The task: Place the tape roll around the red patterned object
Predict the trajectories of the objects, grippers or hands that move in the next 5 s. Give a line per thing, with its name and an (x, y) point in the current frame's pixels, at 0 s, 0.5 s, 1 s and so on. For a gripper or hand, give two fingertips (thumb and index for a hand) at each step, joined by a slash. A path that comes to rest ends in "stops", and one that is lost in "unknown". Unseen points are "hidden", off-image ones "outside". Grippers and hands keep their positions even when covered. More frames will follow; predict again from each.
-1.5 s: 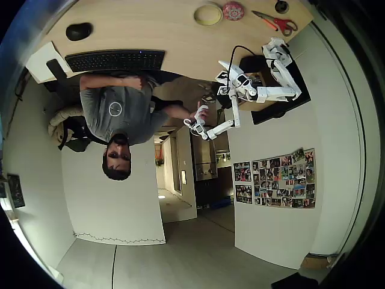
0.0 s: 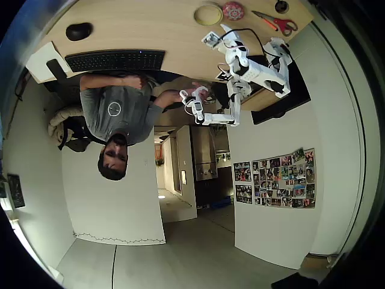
masking tape roll: (208, 14) (208, 14) (208, 14) (208, 14) (208, 14) (221, 27) (233, 39) (242, 47) (236, 38) (237, 30) (238, 21)
white robot gripper: (221, 24)/(209, 37) (221, 21)/(208, 35) (217, 20)/(205, 32) (210, 20)/(202, 29) (203, 20)/(199, 26) (214, 34)/(210, 38) (226, 48)/(221, 50) (235, 57)/(230, 58) (231, 47)/(227, 49) (231, 37)/(227, 40) (232, 28)/(227, 30)
human hand on the right: (185, 95)/(193, 83) (183, 97)/(191, 84) (182, 97)/(188, 84) (180, 96)/(184, 83) (177, 95)/(180, 82) (187, 103)/(188, 89) (196, 111)/(196, 95) (203, 116)/(202, 99) (201, 107)/(200, 89) (199, 102)/(199, 84) (197, 98)/(199, 81)

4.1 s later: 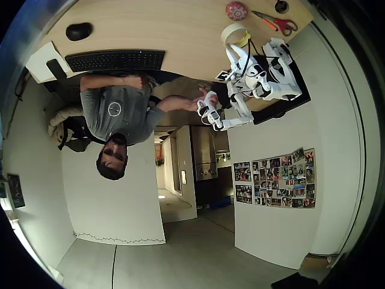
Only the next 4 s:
masking tape roll: (235, 36) (237, 28) (239, 20) (240, 13) (238, 12) stops
white robot gripper: (230, 45)/(226, 47) (231, 35)/(227, 38) (232, 26)/(227, 28) (232, 19)/(228, 21) (230, 18)/(225, 22) (229, 19)/(220, 28) (227, 27)/(214, 44) (223, 45)/(214, 63) (208, 58)/(205, 75)
human hand on the left: (146, 83)/(141, 87) (146, 83)/(141, 87) (146, 83)/(141, 87) (146, 83)/(141, 87) (146, 83)/(141, 87) (146, 83)/(141, 87) (146, 83)/(142, 87) (146, 84)/(142, 87) (144, 88)/(150, 81)
human hand on the right: (200, 105)/(200, 87) (199, 101)/(199, 84) (197, 97)/(199, 81) (195, 93)/(198, 78) (193, 93)/(196, 78) (191, 96)/(196, 79) (190, 104)/(196, 86) (191, 119)/(194, 101) (186, 121)/(187, 105)

